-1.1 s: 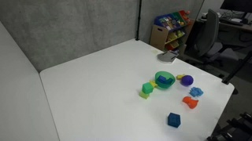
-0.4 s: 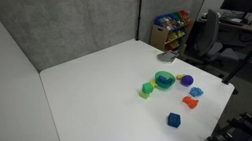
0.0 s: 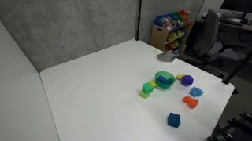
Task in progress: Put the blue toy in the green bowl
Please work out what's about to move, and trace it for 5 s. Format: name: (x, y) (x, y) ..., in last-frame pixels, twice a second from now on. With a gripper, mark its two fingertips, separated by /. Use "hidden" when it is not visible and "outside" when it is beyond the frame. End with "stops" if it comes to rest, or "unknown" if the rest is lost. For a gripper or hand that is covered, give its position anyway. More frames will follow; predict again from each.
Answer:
gripper: outside outside/(250, 43) (239, 53)/(232, 57) (231, 65)/(222, 69) (229, 71)/(217, 74) (228, 72)/(215, 75) (222, 81)/(208, 83) (214, 84)/(200, 84) (209, 86)/(196, 86) (205, 89)/(192, 89) (202, 91)/(190, 91)

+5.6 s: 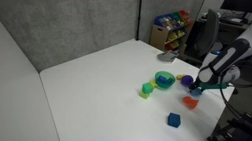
light blue toy: (196, 92) (194, 82) (186, 74) (179, 67) (173, 71) (168, 74) (166, 75) stops
gripper: (201, 92)/(191, 92) (194, 85)/(189, 85) (186, 74)/(183, 74) (176, 70)/(174, 70) (171, 73)/(169, 74) (173, 69)/(165, 70) (179, 60)/(167, 61) (191, 52)/(180, 54) (211, 46)/(200, 49) (243, 34)/(236, 37) outside

